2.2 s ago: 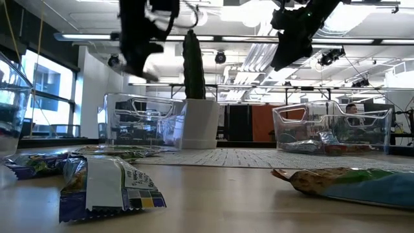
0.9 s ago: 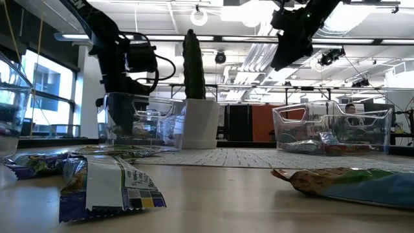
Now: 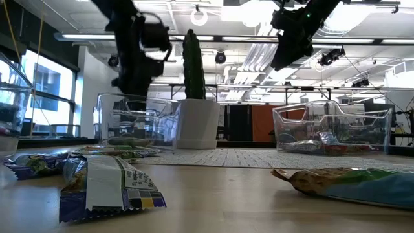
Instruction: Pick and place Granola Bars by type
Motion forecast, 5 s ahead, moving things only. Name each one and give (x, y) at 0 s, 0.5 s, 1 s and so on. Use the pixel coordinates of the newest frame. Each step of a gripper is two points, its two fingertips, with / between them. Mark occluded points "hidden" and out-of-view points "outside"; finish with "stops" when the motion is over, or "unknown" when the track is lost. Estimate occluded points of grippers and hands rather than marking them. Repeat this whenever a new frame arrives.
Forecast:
green and white granola bar: (118, 152) (118, 152) (118, 152) (118, 152) (119, 151) (121, 145) (124, 140) (149, 81) (137, 98) (132, 130) (133, 141)
robot's left gripper: (140, 108)/(145, 106) (148, 71)/(149, 64) (120, 102)/(125, 97) (118, 136)/(124, 136) (114, 142)/(120, 146) (101, 154)/(107, 158) (118, 145)/(119, 146) (143, 81)/(145, 82) (136, 105)/(137, 107) (123, 137)/(123, 138) (130, 131)/(131, 133)

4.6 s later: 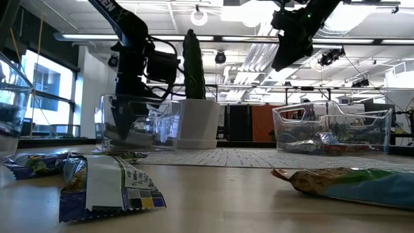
blue and orange granola bar: (365, 187) (365, 187) (365, 187) (365, 187) (365, 187) (365, 187) (365, 187) (365, 187) (359, 187) (348, 187) (340, 186)
robot's left gripper: (125, 137)/(126, 138) (129, 121)/(131, 122) (159, 72)/(160, 69) (157, 66)/(157, 65) (158, 66)/(160, 65) (160, 66)/(162, 65) (160, 66)/(162, 64) (153, 62)/(154, 60) (133, 22)/(134, 19) (123, 8)/(125, 4) (124, 9)/(126, 5)
robot's right gripper: (273, 68)/(276, 70) (273, 68)/(276, 70) (272, 65)/(274, 69) (321, 21)/(309, 33) outside outside outside outside (373, 120)/(351, 118) (178, 55)/(179, 54) (141, 71)/(143, 69)

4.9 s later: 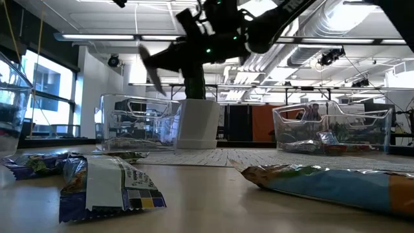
foil-wrapped granola bar: (151, 69) (148, 93) (147, 102) (142, 97) (138, 96) (140, 118) (141, 140) stops
robot's right gripper: (148, 61)/(149, 60) (143, 101)/(143, 99) (144, 104)/(145, 101) (138, 93)/(140, 90) (134, 90)/(136, 88) (138, 97)/(142, 94) (175, 55)/(171, 56) (236, 34)/(221, 52) (366, 67)/(317, 104) (389, 130)/(341, 150) outside/(363, 205)

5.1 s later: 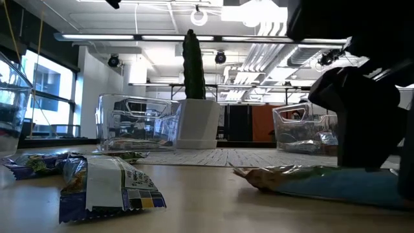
blue and orange granola bar: (340, 185) (336, 181) (220, 67) (173, 66) (146, 90) (144, 95) (142, 98) (147, 103) (144, 99) (140, 134) (139, 143)
robot's right gripper: outside/(368, 213) (395, 225)/(365, 209) (238, 80)/(236, 80) (163, 53)/(164, 53) (146, 94)/(146, 93) (148, 94)/(148, 92) (148, 100)/(147, 98) (157, 107)/(157, 104) (150, 101)/(151, 99) (152, 104)/(152, 99) (169, 59)/(165, 60)

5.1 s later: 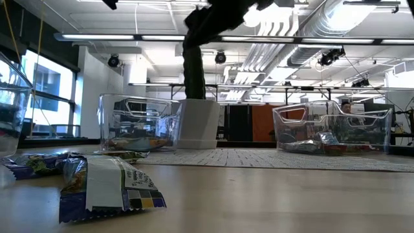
light blue granola bar: hidden hidden hidden hidden hidden hidden hidden hidden hidden (282, 46) (170, 49)
robot's left gripper: (116, 11)/(117, 5) (116, 10)/(117, 4) (132, 8)/(136, 1) (133, 19)/(137, 14) (135, 18)/(139, 13) stops
robot's right gripper: (193, 43)/(185, 48) (297, 45)/(280, 56) (346, 37)/(329, 48) outside/(395, 86) outside outside/(409, 105) outside outside outside (259, 9)/(258, 11) (159, 38)/(160, 37)

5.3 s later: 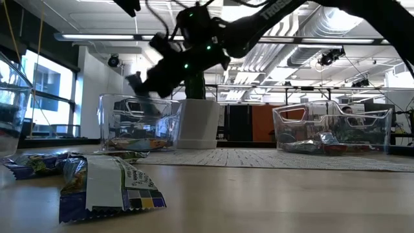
green granola bar: (129, 144) (129, 144) (141, 140) (142, 144) stops
green and white granola bar: (133, 142) (133, 142) (145, 138) stops
foil-wrapped granola bar: (141, 140) (141, 140) (154, 136) (157, 138) stops
blue and orange granola bar: (139, 143) (140, 144) (165, 138) (171, 141) stops
light blue granola bar: (142, 95) (149, 121) (155, 123) stops
purple and blue granola bar: (76, 162) (76, 162) (76, 162) (76, 162) (76, 162) (76, 162) (74, 162) (66, 160) (64, 160) (63, 160) (55, 152)
clear plastic bin: (139, 123) (140, 123) (157, 121) (160, 124) stops
robot's left gripper: (135, 18)/(139, 13) (132, 19)/(137, 14) (132, 19)/(137, 14) (129, 18)/(134, 11) (128, 35)/(132, 25) (100, 98)/(110, 92) (101, 145)/(114, 145) (89, 157)/(104, 159) (91, 138)/(106, 140) (66, 137)/(79, 142) (59, 158)/(73, 163)
robot's right gripper: (138, 84)/(140, 83) (142, 110)/(143, 107) (153, 84)/(155, 77) (194, 31)/(194, 33) (274, 48)/(271, 51) (272, 54)/(269, 58) (261, 41)/(257, 42) (260, 37)/(256, 38) (261, 40)/(257, 42) (262, 43)/(259, 45) (262, 43)/(259, 45)

